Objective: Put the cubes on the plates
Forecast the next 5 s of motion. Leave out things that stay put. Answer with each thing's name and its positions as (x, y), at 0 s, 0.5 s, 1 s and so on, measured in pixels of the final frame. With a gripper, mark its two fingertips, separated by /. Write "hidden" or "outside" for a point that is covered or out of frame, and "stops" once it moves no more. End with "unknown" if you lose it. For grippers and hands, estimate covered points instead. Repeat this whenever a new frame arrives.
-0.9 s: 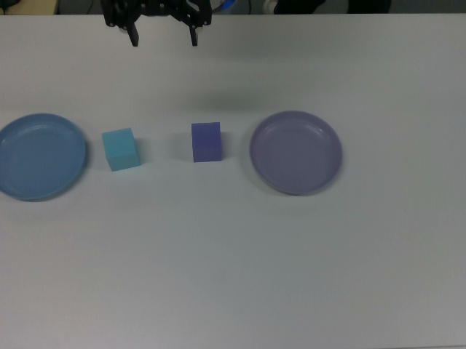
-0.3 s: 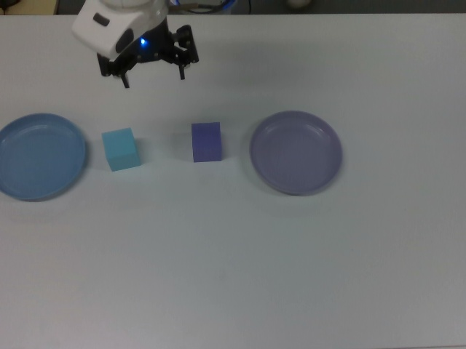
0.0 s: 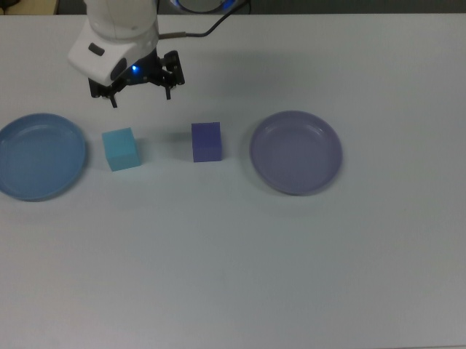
light blue cube: (121, 150) (121, 150) (121, 150) (111, 147) (74, 147) (31, 152) (31, 159) stops
gripper: (117, 104)/(166, 96) (90, 114)/(135, 111) (92, 142)/(135, 139) (103, 149)/(131, 147) (54, 123)/(82, 127) (24, 145)/(51, 151) (17, 137)/(61, 146) (138, 138)/(184, 136) (190, 131)/(232, 126) (185, 137)/(224, 134) (192, 142)/(218, 140)

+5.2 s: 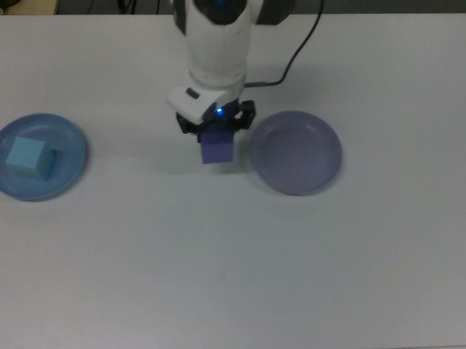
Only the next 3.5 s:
purple cube: (217, 143) (288, 140) (297, 162) (301, 161) stops
gripper: (199, 140)/(227, 138) (271, 133)/(299, 128) (271, 136)/(311, 130) (230, 62)/(281, 61) (132, 13)/(186, 21) (113, 11)/(167, 20) (113, 25)/(167, 34) (113, 31)/(167, 40)

